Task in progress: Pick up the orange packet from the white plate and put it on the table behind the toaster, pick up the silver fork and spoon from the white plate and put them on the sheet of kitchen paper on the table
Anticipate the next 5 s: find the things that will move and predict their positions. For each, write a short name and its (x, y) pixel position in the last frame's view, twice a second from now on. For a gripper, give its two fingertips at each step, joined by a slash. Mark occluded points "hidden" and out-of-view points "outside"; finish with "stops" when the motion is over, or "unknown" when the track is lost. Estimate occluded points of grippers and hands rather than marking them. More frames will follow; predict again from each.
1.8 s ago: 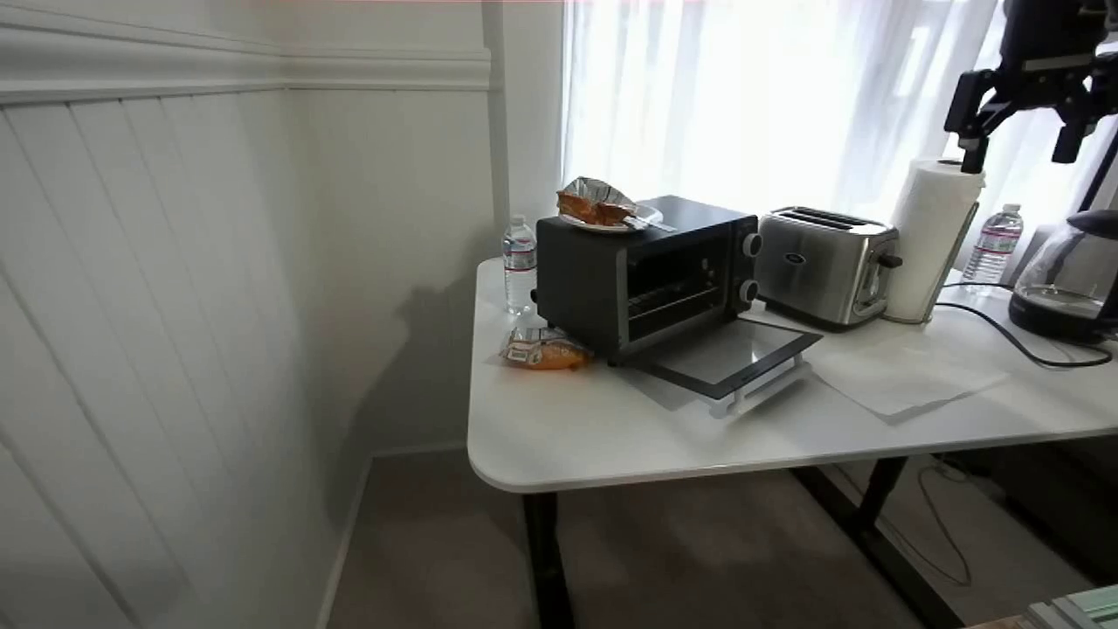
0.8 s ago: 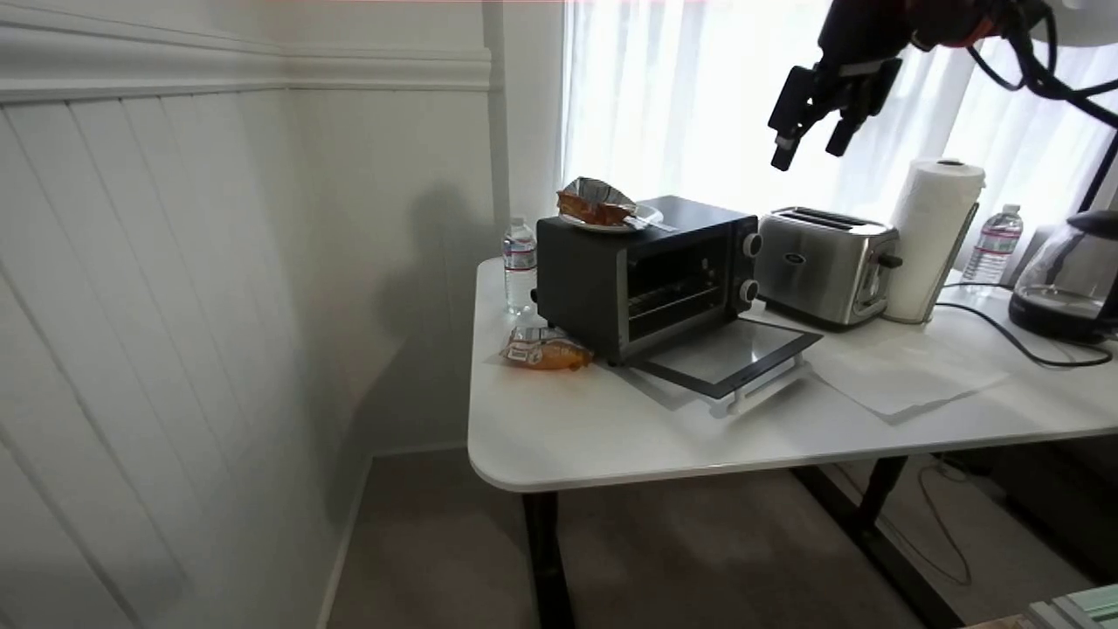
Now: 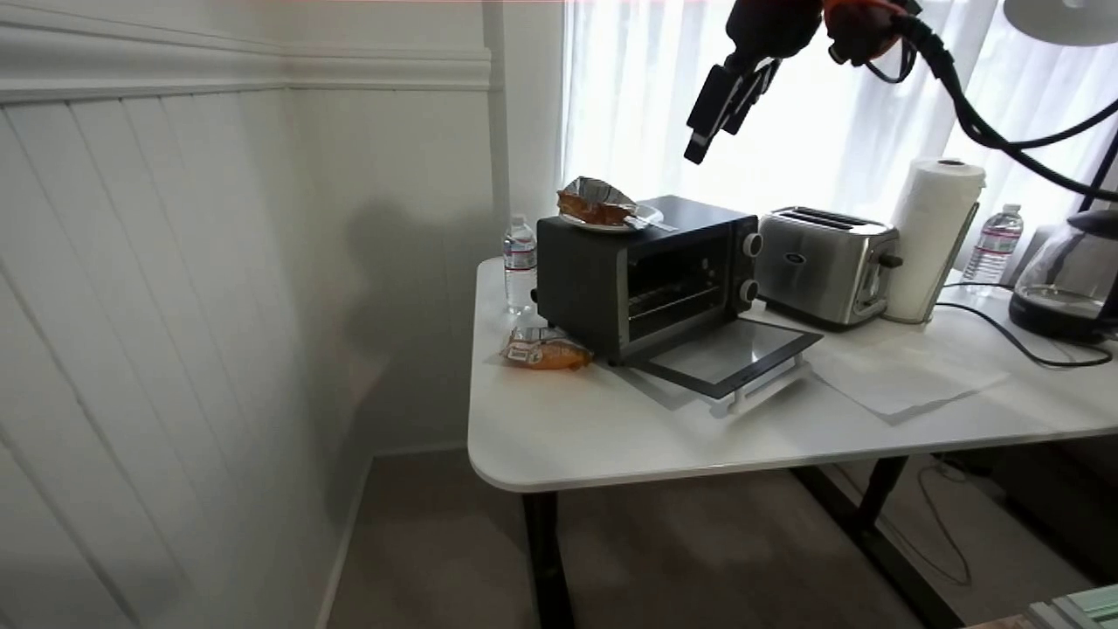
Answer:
orange snack packet: (596, 203) (596, 203) (596, 203) (596, 203) (596, 203) (596, 203) (595, 203) (594, 203) (593, 198) (591, 194) (598, 177)
gripper: (727, 129)/(693, 156) (726, 129)/(692, 156) (684, 144)/(663, 178) (655, 161)/(645, 202) (641, 158)/(638, 203) (626, 170)/(626, 212) (622, 180)/(622, 212) (621, 198)/(622, 223) (617, 209)/(618, 224) (613, 206)/(613, 209) (606, 164)/(606, 165)

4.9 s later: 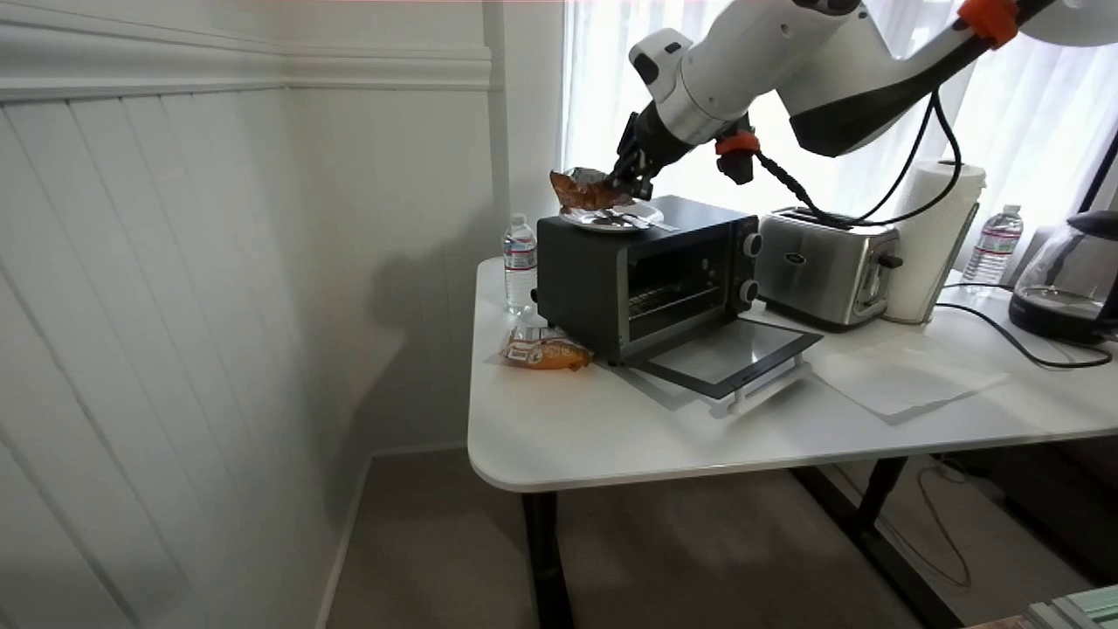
orange snack packet: (590, 190) (618, 138) (680, 107) (718, 105) (725, 118) (742, 156) (754, 176) (762, 189) hidden hidden hidden
gripper: (607, 185)/(607, 186) (627, 104)/(627, 105) (703, 67)/(703, 68) (728, 65)/(728, 66) (741, 80)/(740, 81) (747, 129)/(746, 130) (758, 153)/(757, 154) (765, 170)/(765, 170) (769, 165)/(760, 183) (770, 150)/(751, 189) (777, 140)/(758, 177)

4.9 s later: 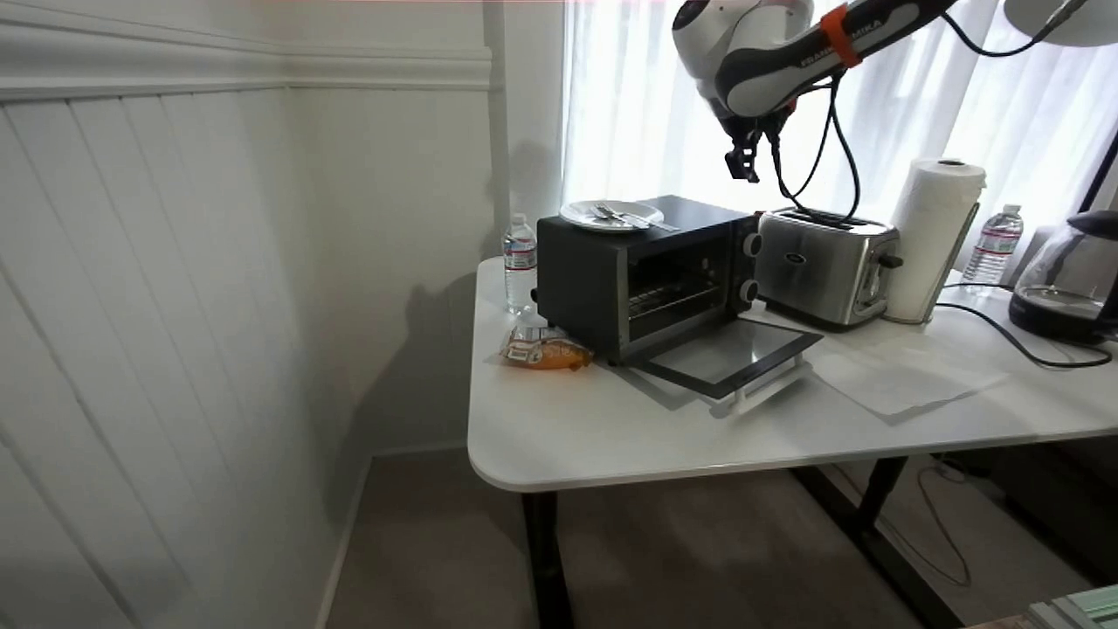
gripper: (775, 140)/(756, 178) (767, 142)/(743, 170) (727, 127)/(690, 138) (710, 124)/(670, 129) (696, 134)/(656, 139) (675, 156)/(634, 162) (674, 187)/(632, 196) (667, 204)/(625, 216) (661, 206)/(618, 219) (655, 207)/(612, 219) (641, 216)/(617, 222)

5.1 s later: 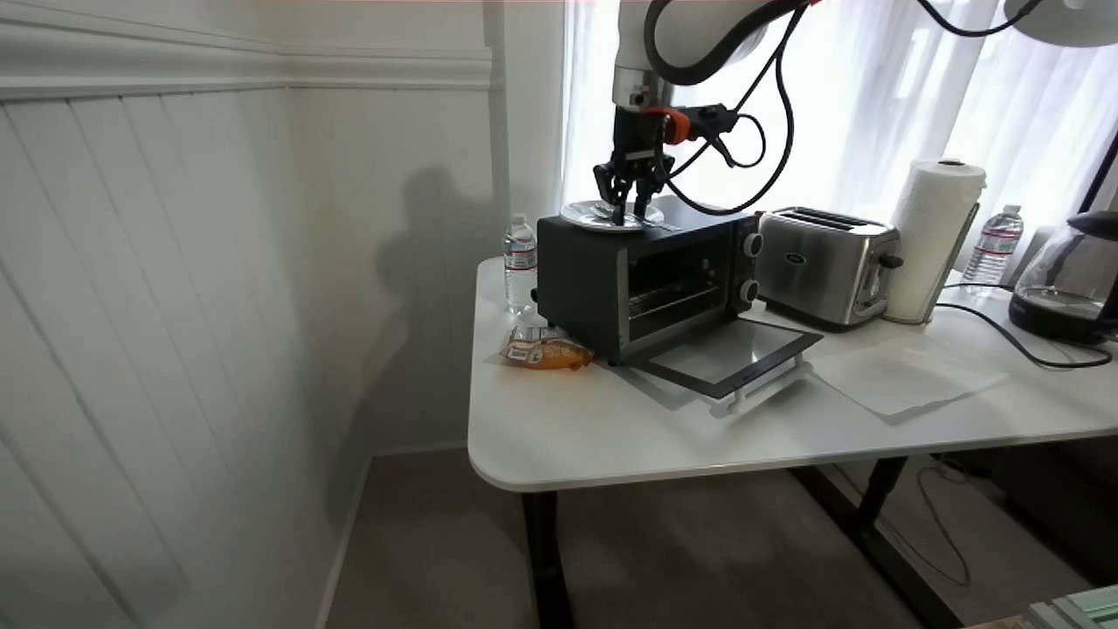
silver fork: (627, 220) (628, 220) (628, 209) (639, 178) (690, 143) (763, 158) (847, 215) (934, 284) (935, 284) (935, 294) (947, 327)
silver spoon: (632, 218) (632, 218) (629, 207) (639, 176) (690, 141) (763, 157) (847, 213) (934, 282) (935, 282) (935, 292) (947, 325)
gripper: (638, 218)/(619, 223) (629, 220)/(622, 221) (627, 218)/(622, 219) (629, 178)/(624, 179) (688, 145)/(682, 145) (755, 152)/(749, 151) (842, 222)/(836, 223) (938, 296)/(930, 296) (936, 290)/(929, 291) (921, 297)/(913, 297) (951, 324)/(942, 323)

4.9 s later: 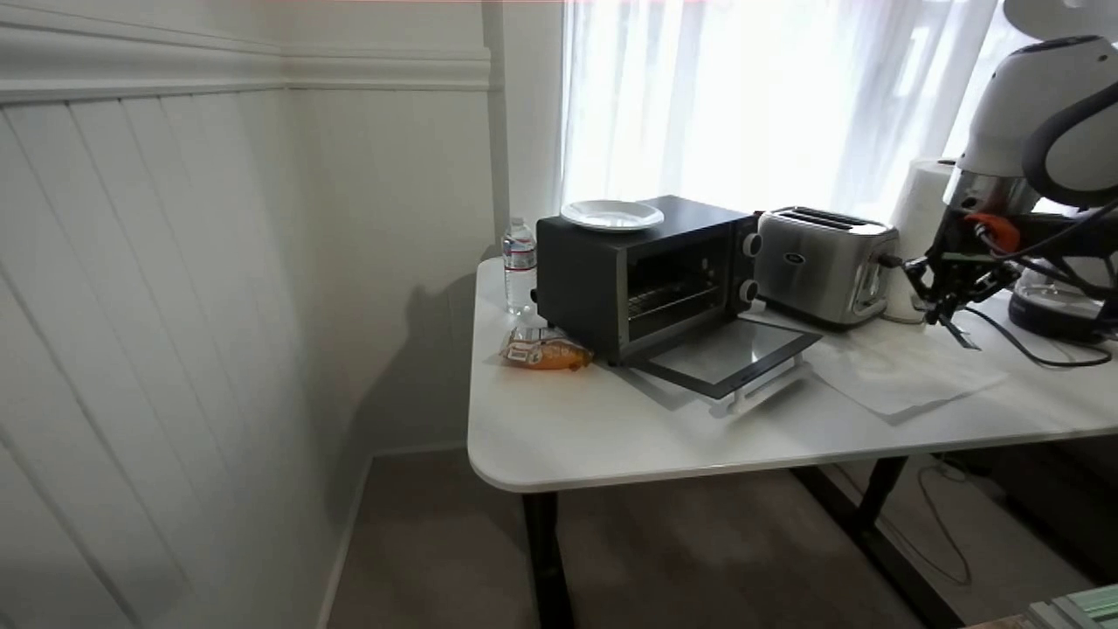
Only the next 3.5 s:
silver fork: (945, 321) (952, 340) (943, 361) (933, 371) (926, 371) (920, 369) stops
silver spoon: (945, 320) (954, 339) (945, 359) (936, 367) (930, 367) (925, 365) stops
white kitchen paper sheet: (900, 372) (900, 372) (900, 372) (894, 369) (888, 367) (882, 364) stops
gripper: (941, 323)/(933, 322) (958, 337)/(949, 335) (949, 364)/(941, 362) (947, 371)/(933, 368) (953, 367)/(904, 358) (941, 348)/(875, 337) (889, 326)/(828, 315) (858, 284)/(802, 273)

